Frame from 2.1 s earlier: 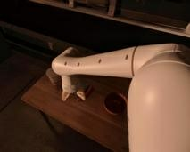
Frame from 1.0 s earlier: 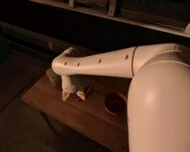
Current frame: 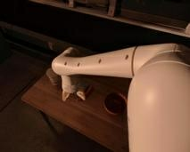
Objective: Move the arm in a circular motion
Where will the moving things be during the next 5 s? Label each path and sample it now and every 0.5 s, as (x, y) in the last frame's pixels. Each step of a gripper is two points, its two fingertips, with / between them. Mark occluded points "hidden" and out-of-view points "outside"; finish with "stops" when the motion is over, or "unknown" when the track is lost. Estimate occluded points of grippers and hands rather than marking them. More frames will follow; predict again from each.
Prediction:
robot's right gripper: (67, 100)/(85, 98) (70, 93)/(88, 92) (80, 83)/(97, 85) (94, 83)/(111, 88) (92, 88)/(110, 92) (83, 87)/(101, 88) (92, 76)/(109, 77) (108, 72)/(125, 77) (116, 80)/(135, 86) (103, 86)/(122, 89) (97, 76)/(114, 76)

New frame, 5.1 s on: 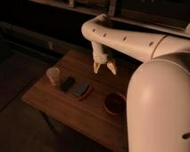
robot's right gripper: (99, 73)/(117, 74) (116, 70)/(135, 74) (120, 85)/(140, 89) (97, 83)/(116, 84) (103, 71)/(121, 74) (120, 74)/(138, 82) (108, 89)/(128, 93) (94, 82)/(113, 83) (110, 71)/(128, 76) (120, 84)/(140, 90) (102, 85)/(121, 86)

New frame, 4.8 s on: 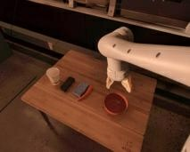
robot's right gripper: (111, 88)/(131, 91) (99, 77)/(118, 78) (114, 76)/(133, 80) (116, 88)/(137, 93) (98, 80)/(117, 81) (106, 71)/(125, 73) (117, 86)/(139, 92) (102, 93)/(123, 95) (97, 73)/(117, 74) (118, 72)/(138, 79) (131, 85)/(149, 100)

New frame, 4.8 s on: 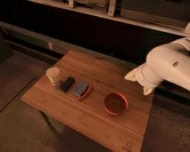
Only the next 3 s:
robot's right gripper: (128, 80)/(147, 93) (127, 89)/(144, 104) (106, 76)/(124, 81) (90, 68)/(108, 70) (77, 70)/(95, 72) (78, 83)/(97, 86) (96, 94)/(115, 100)

